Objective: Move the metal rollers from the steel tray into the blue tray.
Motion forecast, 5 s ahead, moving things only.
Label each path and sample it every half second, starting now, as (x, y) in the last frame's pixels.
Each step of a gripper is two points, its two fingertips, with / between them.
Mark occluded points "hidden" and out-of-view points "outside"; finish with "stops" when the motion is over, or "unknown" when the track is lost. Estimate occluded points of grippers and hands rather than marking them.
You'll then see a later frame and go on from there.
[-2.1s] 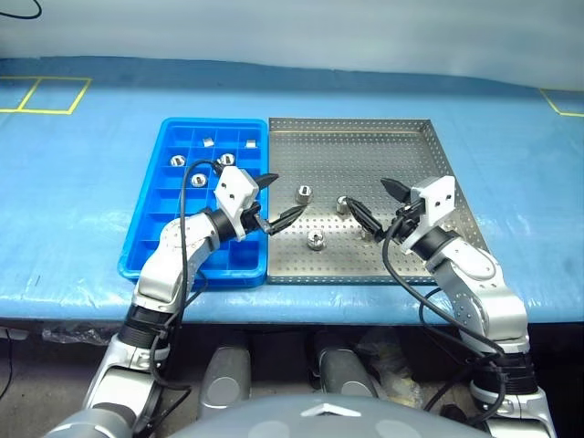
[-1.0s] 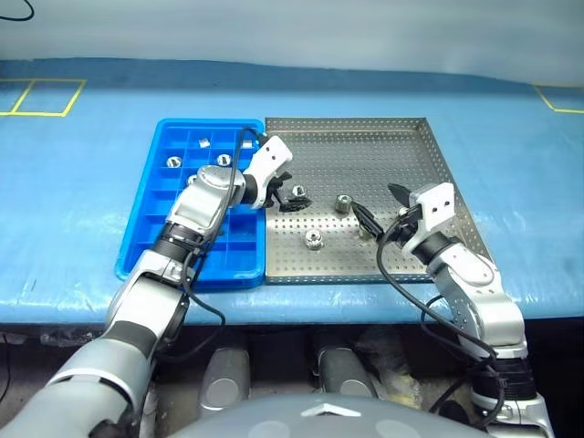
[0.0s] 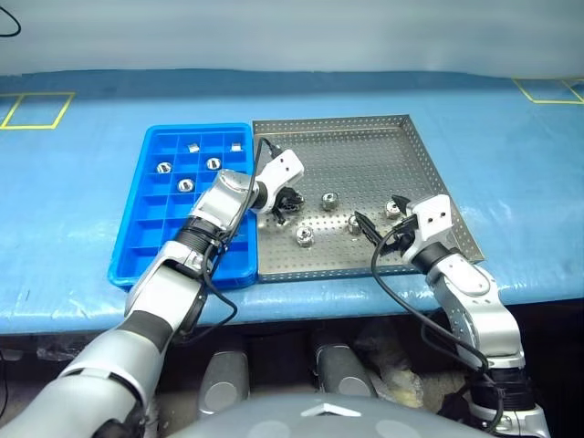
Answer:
metal roller: (296, 199) hidden hidden hidden (167, 204) (160, 207) (160, 207) (159, 208) hidden (177, 198) (181, 197)
metal roller: (305, 236) (309, 237) (318, 238) (320, 238) (316, 238) (311, 237) (311, 230) (275, 213) (198, 205) (171, 231) (172, 248)
metal roller: (329, 201) (336, 201) (348, 204) (351, 204) (347, 203) (343, 202) (342, 202) (346, 203) (356, 206) (359, 206) (362, 206)
metal roller: (356, 224) (360, 226) (369, 230) (372, 230) (370, 228) (367, 226) (366, 226) (369, 228) (374, 232) hidden hidden
metal roller: (392, 210) (400, 212) (412, 216) (417, 218) hidden hidden hidden hidden (419, 220) (422, 222) (425, 224)
metal roller: hidden hidden hidden hidden hidden (441, 249) (441, 249) hidden (455, 258) (458, 260) (462, 264)
blue compartment tray: (192, 203) (197, 202) (207, 198) (210, 198) (204, 199) (199, 201) (199, 201) (203, 201) (214, 197) (217, 196) (220, 195)
perforated steel tray: (351, 196) (358, 197) (369, 200) (371, 200) (366, 199) (361, 198) (361, 198) (365, 199) (376, 202) (379, 203) (383, 203)
left gripper: (292, 191)/(303, 202) (245, 185)/(258, 191) (190, 183)/(206, 184) (213, 171)/(241, 176) (309, 180)/(328, 203) (315, 222)/(330, 245) (308, 222)/(320, 239) (268, 206)/(283, 215) (189, 201)/(208, 203) (160, 225)/(183, 226) (157, 236)/(188, 236)
right gripper: (355, 212)/(391, 195) (345, 210)/(380, 192) (332, 209)/(365, 190) (330, 208)/(363, 189) (337, 208)/(371, 190) (340, 213)/(374, 194) (340, 212)/(375, 193) (336, 211)/(370, 192) (327, 213)/(359, 195) stops

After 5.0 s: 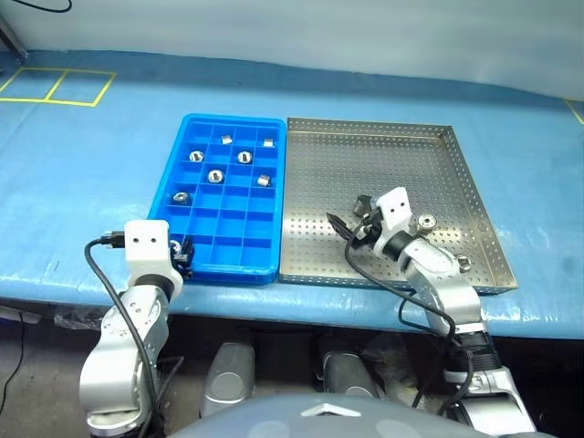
metal roller: (181, 197) (185, 195) (158, 209) (142, 217) (133, 222) (135, 221) (161, 207) (174, 202) stops
metal roller: (172, 248) hidden (148, 262) (139, 269) (132, 274) (133, 274) (156, 258) (167, 251) (166, 253) hidden hidden
metal roller: (362, 206) (366, 210) (342, 202) (330, 199) (325, 194) (301, 177) (224, 171) (194, 204) hidden hidden hidden
metal roller: hidden (390, 235) (366, 226) (352, 221) (344, 219) (345, 220) (368, 227) (377, 233) (378, 232) (375, 232) (380, 235)
metal roller: (425, 224) hidden (398, 210) (388, 205) (379, 201) (381, 203) (405, 214) (421, 219) hidden (412, 219) hidden
metal roller: (462, 264) hidden (431, 250) (423, 244) (417, 239) (413, 237) hidden hidden hidden hidden hidden
blue compartment tray: (220, 195) (224, 194) (198, 204) (182, 209) (173, 213) (175, 213) (201, 202) (214, 198) stops
perforated steel tray: (383, 203) (388, 204) (360, 198) (344, 194) (334, 192) (336, 193) (363, 199) (376, 202) stops
left gripper: (157, 236)/(188, 236) (245, 169)/(277, 179) (302, 179)/(328, 186) (318, 188)/(342, 194) (318, 190)/(339, 198) (292, 173)/(311, 178) (215, 169)/(236, 171) (184, 203)/(206, 204) (206, 191)/(244, 194) (249, 174)/(281, 197) (243, 179)/(277, 202)
right gripper: (327, 214)/(359, 196) (355, 180)/(393, 171) (391, 192)/(435, 186) (403, 200)/(448, 196) (404, 204)/(450, 200) (392, 200)/(437, 195) (360, 192)/(400, 181) (342, 192)/(380, 178) (351, 193)/(390, 183) (370, 215)/(404, 206) (349, 229)/(382, 216)

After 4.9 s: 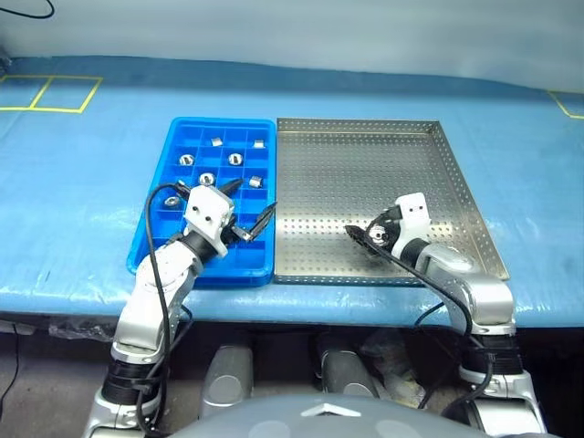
metal roller: (172, 202) (171, 203) hidden hidden (240, 182) (202, 193) (163, 207) (154, 211) (159, 208) (201, 193) (256, 180)
metal roller: hidden hidden hidden hidden (222, 228) (189, 243) (155, 261) (148, 265) (151, 262) (188, 243) (236, 225)
metal roller: hidden hidden (196, 230) (232, 220) (252, 215) (219, 224) (185, 236) (178, 240) (181, 238) (218, 224) (266, 214)
metal roller: (379, 235) (387, 233) (336, 186) (306, 184) (295, 186) hidden hidden (208, 205) hidden (272, 193) hidden
metal roller: hidden (397, 207) hidden hidden (472, 254) (434, 231) (392, 208) (388, 205) (369, 203) (309, 202) (283, 221)
metal roller: hidden hidden hidden hidden (519, 330) hidden (437, 259) (428, 251) hidden (494, 301) (526, 341)
blue compartment tray: (213, 198) (210, 199) (214, 197) (256, 193) (279, 191) (242, 195) (203, 202) (194, 205) (198, 203) (240, 195) (296, 192)
perforated steel tray: (374, 202) (372, 201) (376, 202) (423, 224) (450, 238) (408, 218) (367, 202) (358, 199) (362, 199) (407, 217) (466, 248)
left gripper: (243, 180)/(276, 203) (246, 178)/(279, 202) (185, 162)/(228, 180) (159, 182)/(204, 197) (160, 188)/(205, 203) (224, 179)/(262, 199) (263, 177)/(295, 200) (261, 182)/(293, 204) (241, 183)/(274, 203) (199, 203)/(236, 222) (180, 214)/(219, 231)
right gripper: (345, 227)/(380, 214) (364, 234)/(391, 223) (318, 189)/(343, 178) (293, 190)/(315, 175) (294, 195)/(316, 180) (350, 196)/(379, 187) (391, 199)/(422, 192) (375, 202)/(399, 193) (353, 205)/(373, 191) (293, 209)/(306, 192) (268, 233)/(274, 214)

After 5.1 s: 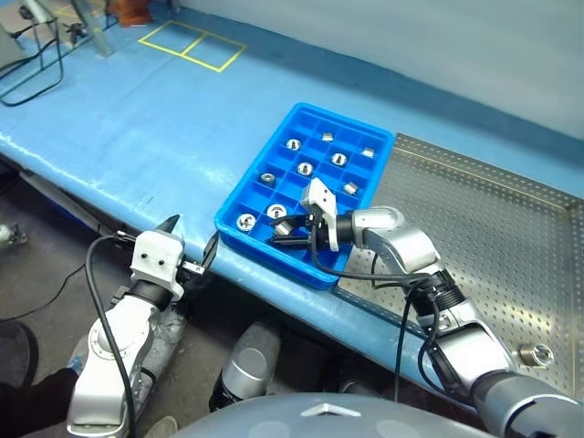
metal roller: (267, 178) (280, 178) (270, 179) (258, 179) (258, 179) (264, 179) (268, 178) (259, 180) (265, 179) (262, 177) (257, 176)
metal roller: (276, 213) (287, 214) (276, 213) (266, 213) (265, 213) hidden hidden hidden hidden hidden hidden
metal roller: (284, 228) (273, 228) (266, 227) (256, 227) (256, 227) (261, 227) (266, 226) hidden hidden hidden hidden
metal roller: (537, 355) (547, 376) (537, 361) (528, 347) hidden hidden hidden hidden hidden hidden hidden
blue compartment tray: (308, 193) (319, 195) (309, 194) (297, 192) (297, 192) (303, 193) (307, 193) (297, 193) (304, 193) (301, 193) (294, 191)
perforated steel tray: (478, 255) (492, 267) (480, 259) (468, 251) (468, 251) (475, 255) (479, 259) (468, 255) (476, 259) (472, 257) (463, 253)
left gripper: (180, 214)/(219, 231) (203, 195)/(236, 220) (210, 200)/(244, 222) (213, 208)/(245, 234) (218, 230)/(249, 257) (218, 238)/(250, 262) (218, 238)/(250, 260) (220, 236)/(252, 258) (219, 232)/(254, 254) (218, 236)/(253, 258) (219, 237)/(253, 260)
right gripper: (268, 241)/(274, 222) (280, 250)/(293, 217) (279, 246)/(291, 213) (268, 243)/(278, 206) (265, 245)/(270, 211) (266, 237)/(267, 214) (265, 237)/(265, 216) (255, 239)/(252, 218) (261, 239)/(259, 218) (259, 236)/(257, 216) (253, 235)/(252, 215)

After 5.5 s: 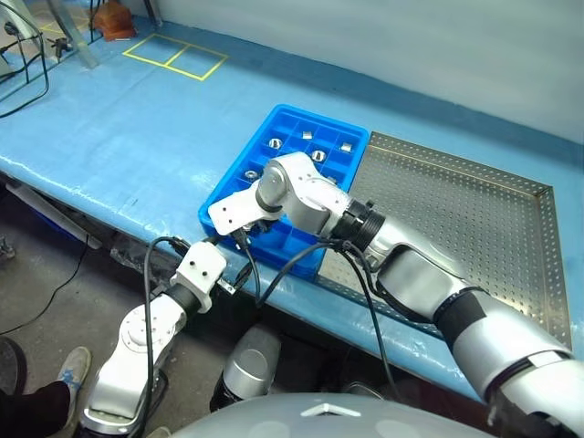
metal roller: (251, 175) (255, 176) (262, 174) (262, 169) (253, 166) (244, 166) (239, 167) (235, 168) (235, 168) hidden hidden
metal roller: hidden hidden hidden (240, 202) (247, 198) (249, 199) (244, 201) (210, 197) (101, 183) (156, 193) (180, 190)
metal roller: hidden hidden hidden hidden (260, 205) hidden hidden hidden (240, 199) stops
metal roller: (248, 224) hidden hidden (255, 211) (264, 216) (266, 220) (258, 220) (249, 191) (227, 90) (223, 160) (220, 174)
blue compartment tray: (287, 190) (293, 190) (299, 190) (299, 185) (289, 182) (280, 182) (274, 182) (270, 183) stops
perforated steel tray: (454, 248) (462, 253) (472, 257) (475, 259) (468, 255) (460, 251) (453, 247) (449, 245) stops
left gripper: (220, 237)/(253, 262) (223, 236)/(255, 262) (226, 235)/(259, 261) (217, 224)/(252, 249) (216, 207)/(251, 220) (222, 196)/(252, 198) (228, 192)/(248, 185) (197, 182)/(211, 174) (75, 156)/(91, 162) (148, 167)/(166, 162) (169, 162)/(192, 160)
right gripper: (248, 234)/(246, 214) (252, 233)/(250, 214) (256, 230)/(255, 211) (257, 223)/(258, 203) (264, 226)/(266, 206) (265, 230)/(266, 210) (259, 232)/(257, 212) (248, 203)/(249, 183) (220, 99)/(235, 81) (217, 169)/(227, 151) (212, 183)/(222, 165)

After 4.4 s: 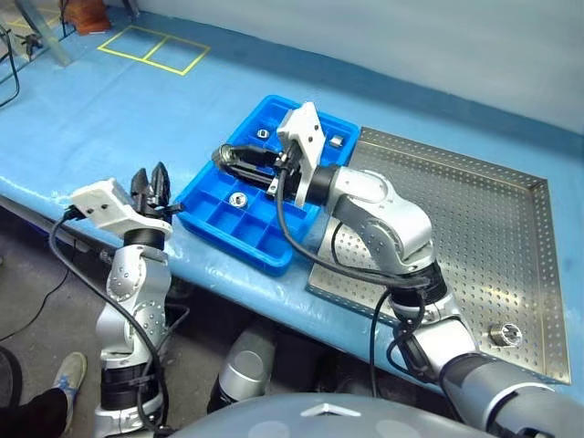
metal roller: hidden hidden hidden (235, 170) (233, 170) (213, 177) (143, 205) (124, 217) (132, 211) (170, 193) (172, 191)
metal roller: (151, 194) (178, 188) (188, 196) (203, 204) (203, 204) hidden (118, 254) (103, 268) (104, 266) hidden hidden
metal roller: (238, 200) (238, 200) (238, 200) (237, 200) (236, 200) (219, 208) (156, 235) (140, 245) (147, 239) (182, 222) (183, 220)
metal roller: hidden hidden hidden (279, 184) (278, 184) (260, 189) (195, 204) (178, 211) (186, 207) (220, 196) (223, 195)
metal roller: (224, 157) (220, 174) (222, 173) (253, 198) (252, 228) (236, 237) (178, 268) (165, 276) hidden (201, 256) (203, 255)
metal roller: (506, 335) (506, 335) (506, 335) (506, 333) (504, 331) (489, 313) (429, 260) (405, 235) (359, 202) (287, 201) (267, 199)
blue compartment tray: (268, 183) (268, 183) (268, 183) (266, 183) (265, 183) (245, 186) (178, 201) (158, 210) (168, 206) (204, 194) (207, 193)
perforated steel tray: (447, 244) (447, 244) (447, 244) (445, 242) (444, 241) (423, 232) (353, 205) (334, 199) (343, 200) (379, 209) (381, 210)
left gripper: (143, 168)/(161, 162) (169, 162)/(190, 160) (168, 162)/(200, 160) (165, 146)/(205, 151) (154, 143)/(197, 152) (221, 143)/(259, 163) (283, 154)/(314, 176) (288, 153)/(318, 177) (228, 140)/(266, 154) (162, 162)/(204, 178) (160, 161)/(202, 177)
right gripper: (218, 165)/(228, 148) (212, 183)/(222, 165) (214, 183)/(224, 164) (246, 207)/(255, 190) (258, 229)/(267, 210) (322, 202)/(340, 183) (413, 214)/(442, 204) (389, 243)/(415, 221) (348, 210)/(367, 193) (276, 214)/(288, 190) (257, 211)/(271, 189)

